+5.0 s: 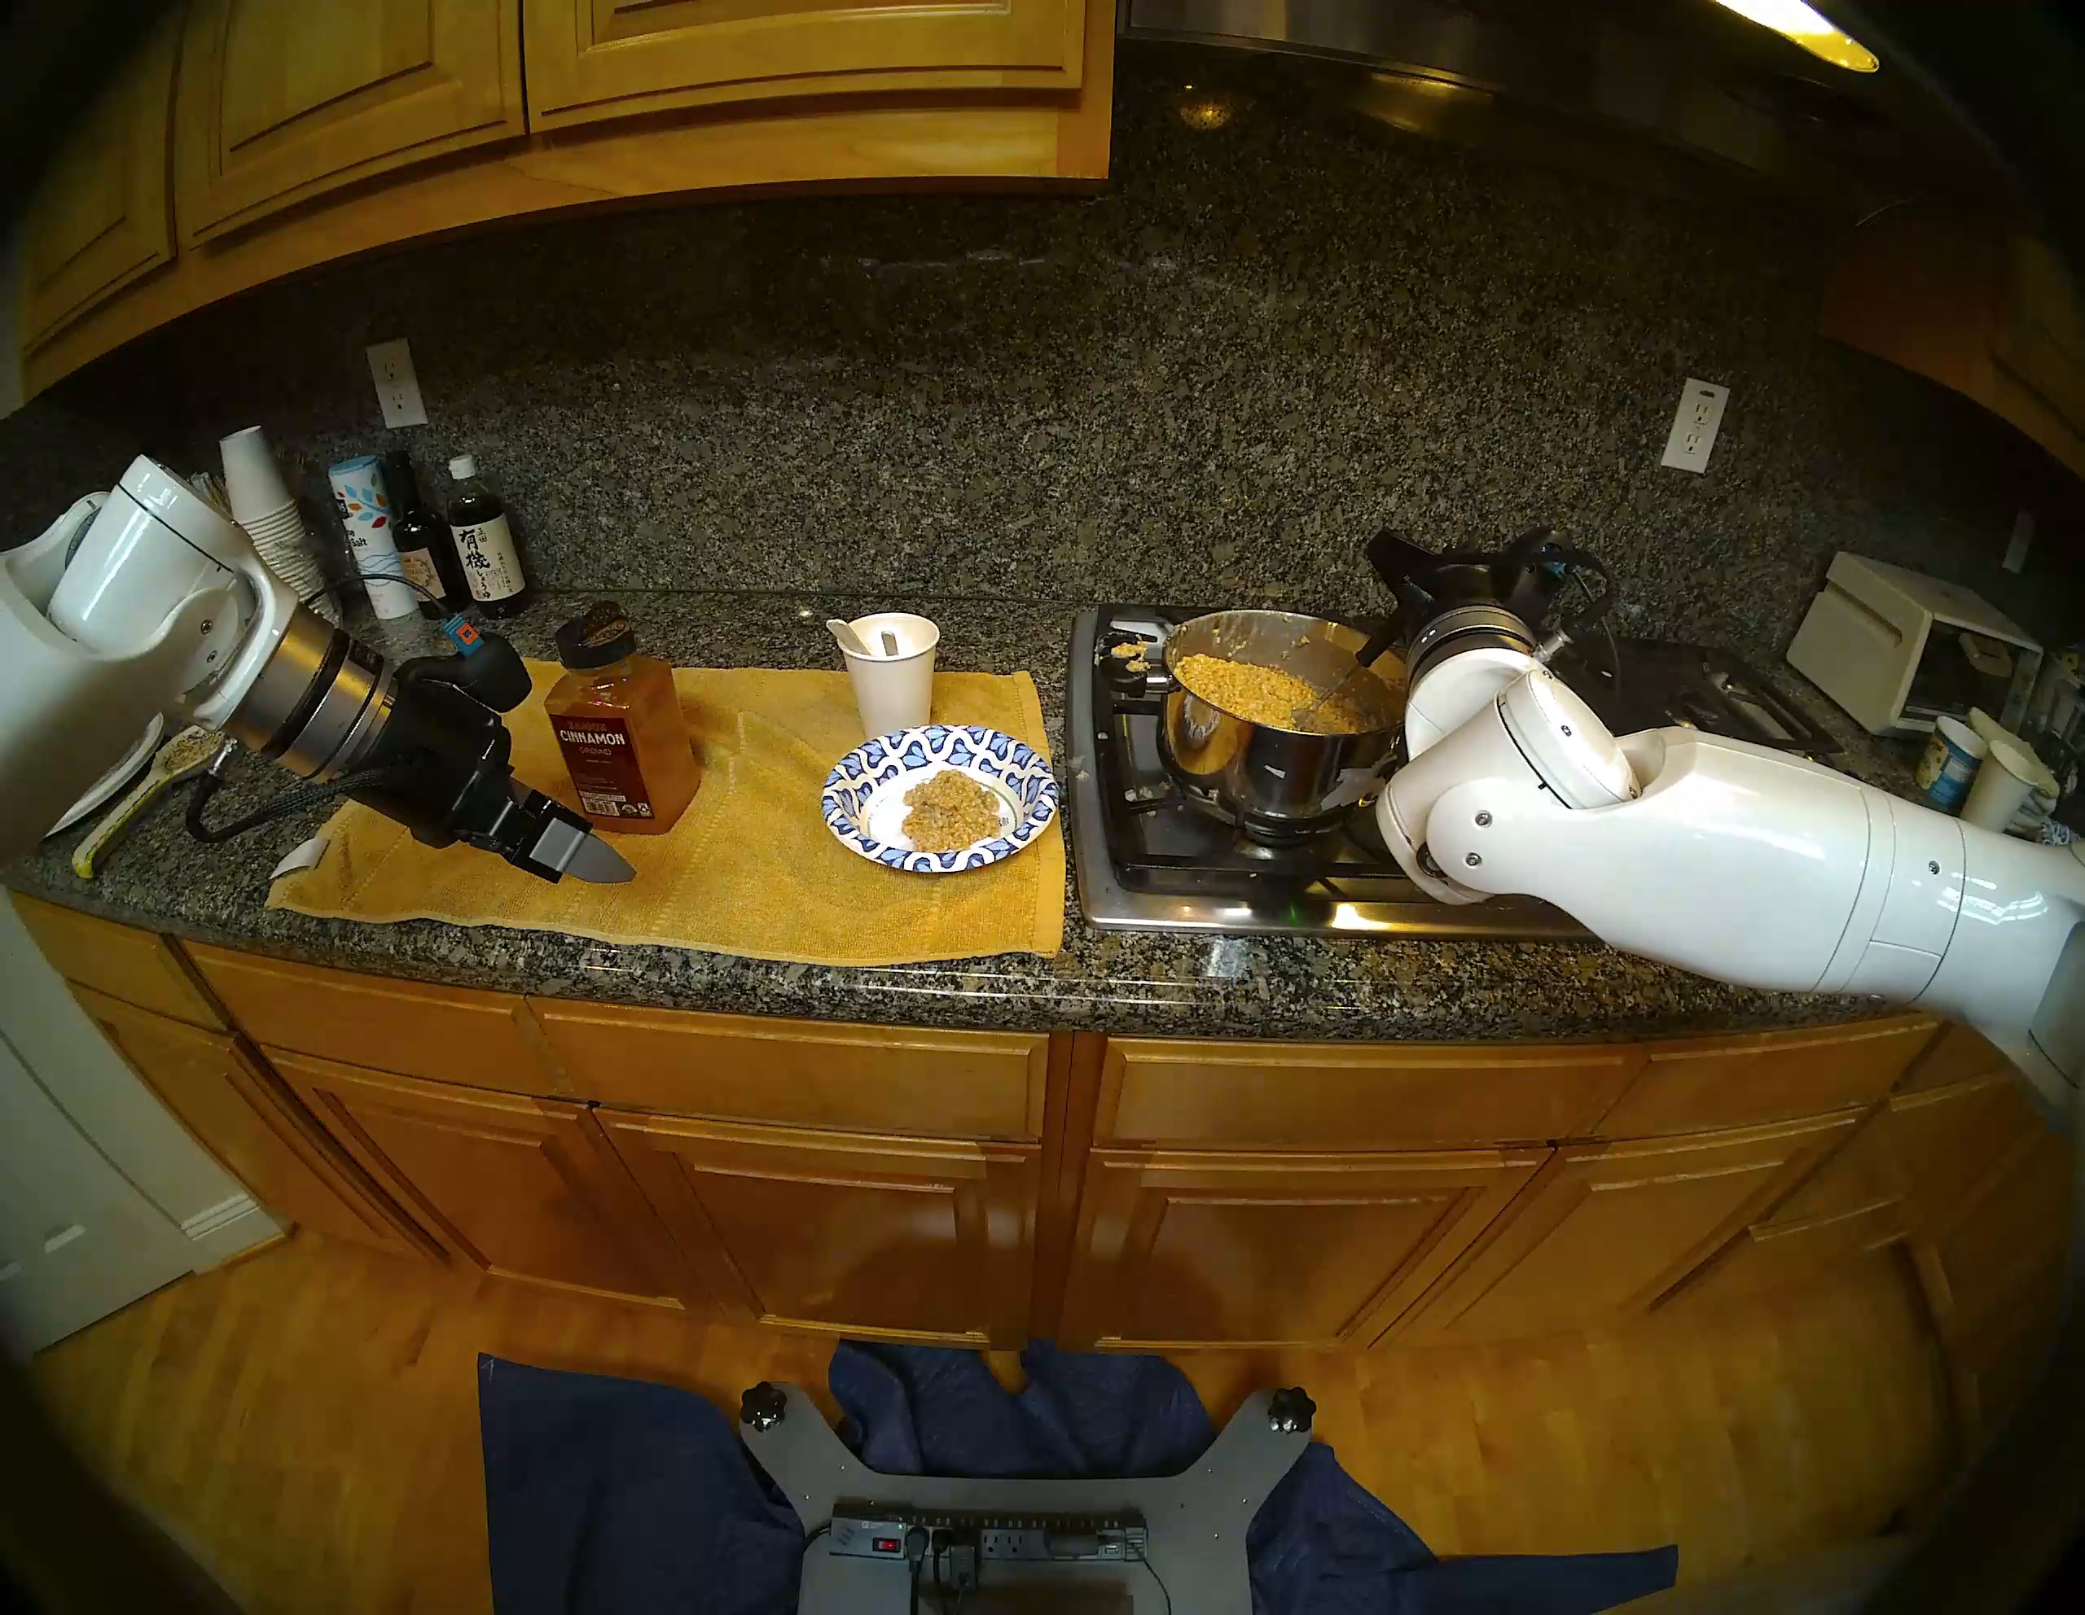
right gripper: (1437, 557)/(1453, 557) (1447, 573)/(1462, 578) (1457, 589)/(1471, 599) (1463, 600)/(1475, 615) (1465, 605)/(1475, 621) (1468, 608)/(1477, 625) (1463, 607)/(1473, 624) (1459, 606)/(1469, 623) (1454, 600)/(1463, 618) (1448, 587)/(1459, 615) (1446, 580)/(1459, 619)

